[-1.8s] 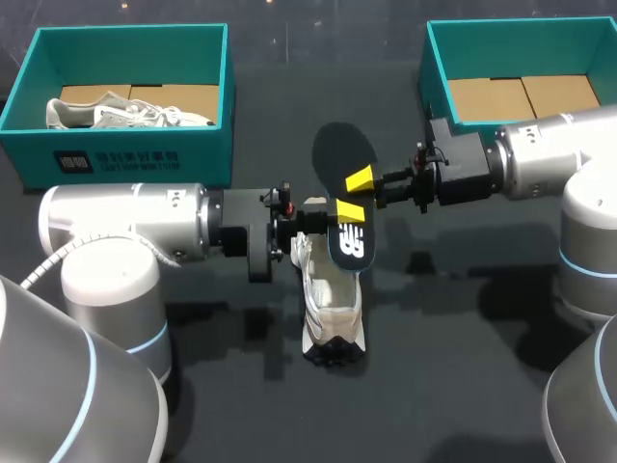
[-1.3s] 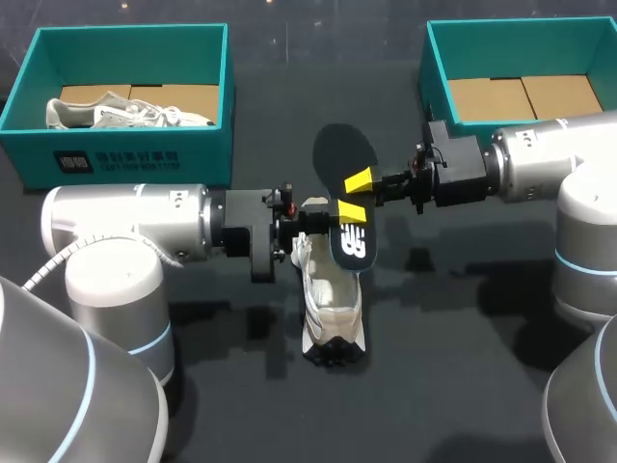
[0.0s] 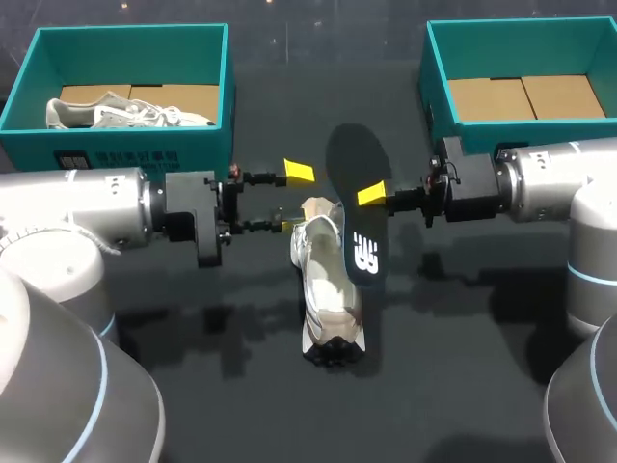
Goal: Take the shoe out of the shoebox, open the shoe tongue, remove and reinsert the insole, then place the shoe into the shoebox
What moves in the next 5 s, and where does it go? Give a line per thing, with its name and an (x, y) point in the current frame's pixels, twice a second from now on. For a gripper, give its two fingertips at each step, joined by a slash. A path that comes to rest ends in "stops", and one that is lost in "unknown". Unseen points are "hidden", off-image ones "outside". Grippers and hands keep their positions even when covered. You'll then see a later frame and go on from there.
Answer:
robot's left gripper: (312, 179)/(306, 215) (309, 135)/(283, 171) (323, 106)/(287, 144) (342, 95)/(296, 134) (386, 85)/(328, 115) (410, 94)/(345, 107) (416, 106)/(351, 108) (403, 107)/(338, 113) (367, 114)/(304, 131) (347, 122)/(292, 149) (339, 121)/(293, 158)

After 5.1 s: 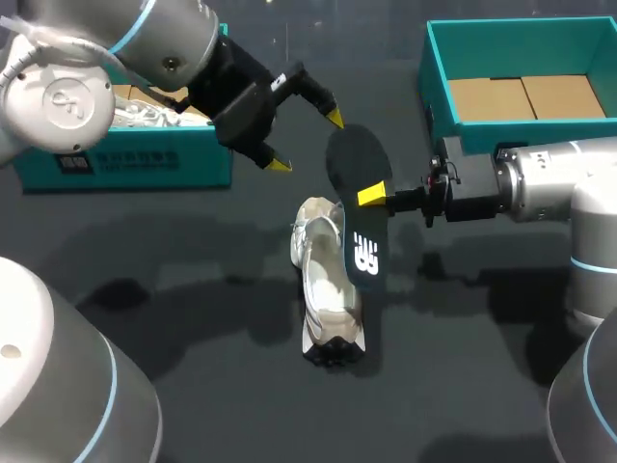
black insole with white logo: (360, 204) (360, 204) (359, 202) (356, 202) (347, 202) (336, 197) (333, 201) (329, 199) (327, 198) (323, 206) (319, 228)
robot's left gripper: (336, 127)/(291, 165) (320, 126)/(287, 170) (312, 137)/(287, 184) (312, 138)/(295, 187) (314, 140)/(300, 188) (330, 163)/(325, 182) (337, 168)/(333, 184) (341, 176)/(338, 186) (340, 179)/(340, 182) (333, 180)/(332, 182) (331, 206)/(330, 208)
robot's right gripper: (357, 201)/(358, 203) (357, 201)/(358, 203) (357, 201)/(358, 203) (354, 197)/(353, 199) (344, 198)/(344, 200) (331, 192)/(331, 194) (327, 195)/(326, 197) (324, 193)/(324, 195) (324, 192)/(323, 198) (364, 192)/(359, 221) (381, 213)/(375, 235)

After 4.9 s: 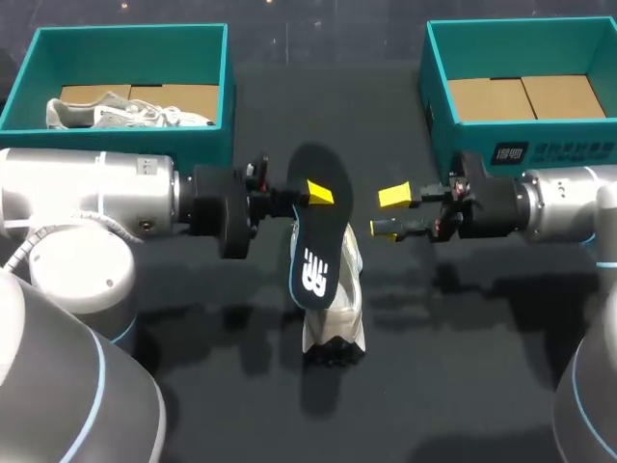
black insole with white logo: (319, 225) (321, 240) (318, 246) (325, 264) (331, 272) (336, 277) (342, 280) stops
robot's left gripper: (331, 200)/(330, 202) (327, 208)/(326, 211) (335, 227)/(333, 230) (345, 246)/(344, 249) (341, 261)/(340, 264) (347, 266)/(347, 269) (353, 275)/(352, 278) (355, 276)/(354, 280) (353, 282)/(353, 285) stops
robot's right gripper: (377, 198)/(370, 225) (378, 217)/(381, 231) (394, 249)/(396, 238) (407, 282)/(402, 254) (416, 299)/(406, 262) (401, 316)/(390, 275) (384, 325)/(373, 276) (379, 320)/(375, 273) (368, 320)/(368, 275) (364, 326)/(363, 280) (365, 327)/(364, 281)

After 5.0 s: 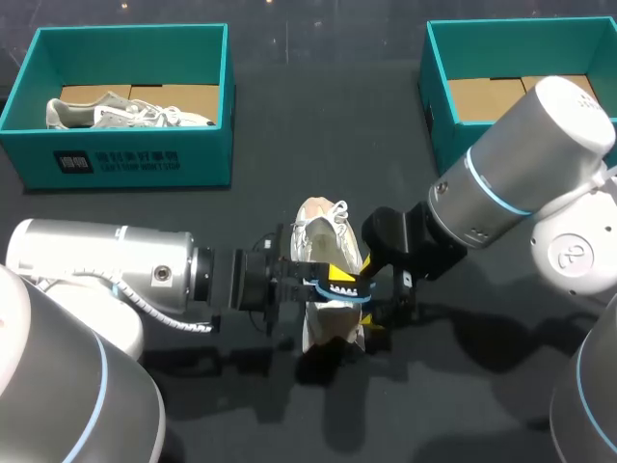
black insole with white logo: (341, 283) (342, 287) (341, 286) (336, 285) (331, 285) stops
robot's left gripper: (352, 285)/(352, 288) (355, 291)/(355, 294) (358, 284)/(358, 288) (354, 285)/(354, 289) (347, 283)/(347, 287) (341, 284)/(342, 287) (340, 281)/(341, 285) (338, 280)/(338, 284) (335, 278)/(335, 281) (339, 279)/(339, 282) (341, 270)/(343, 287)

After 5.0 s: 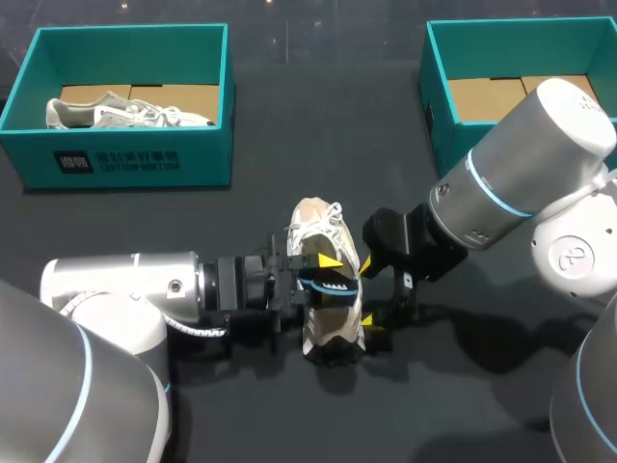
robot's left gripper: (341, 270)/(343, 287) (346, 273)/(347, 290) (343, 281)/(343, 285) (340, 280)/(340, 283) (345, 271)/(346, 290) (340, 283)/(340, 297) (335, 286)/(335, 289) (340, 281)/(341, 288) (341, 286)/(341, 294) (338, 291)/(338, 294) (344, 281)/(344, 295)

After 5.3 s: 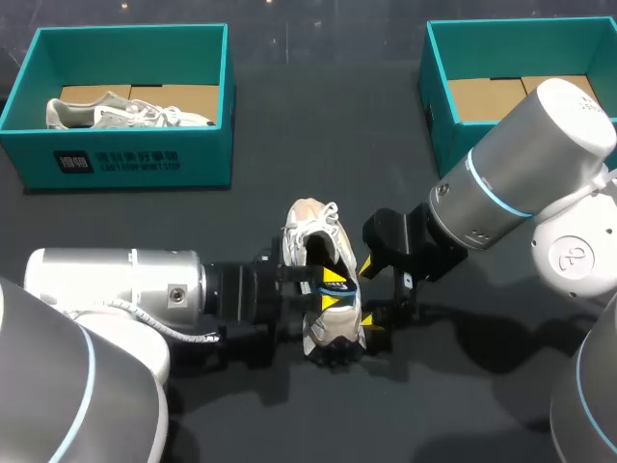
robot's left gripper: (343, 284)/(342, 296) (336, 292)/(335, 295) (343, 279)/(340, 302) (339, 295)/(338, 299) (342, 291)/(341, 296) (336, 276)/(331, 303) (317, 276)/(309, 302) (285, 270)/(274, 294) (251, 267)/(236, 287) (221, 269)/(220, 269) (227, 267)/(227, 267)
robot's right gripper: (365, 328)/(364, 282) (365, 328)/(364, 282) (365, 328)/(364, 282) (365, 328)/(364, 282) (365, 328)/(364, 282) (365, 327)/(365, 281) (409, 327)/(406, 280) (429, 317)/(425, 270) (460, 317)/(459, 271) (469, 316)/(467, 269) (475, 312)/(474, 265)

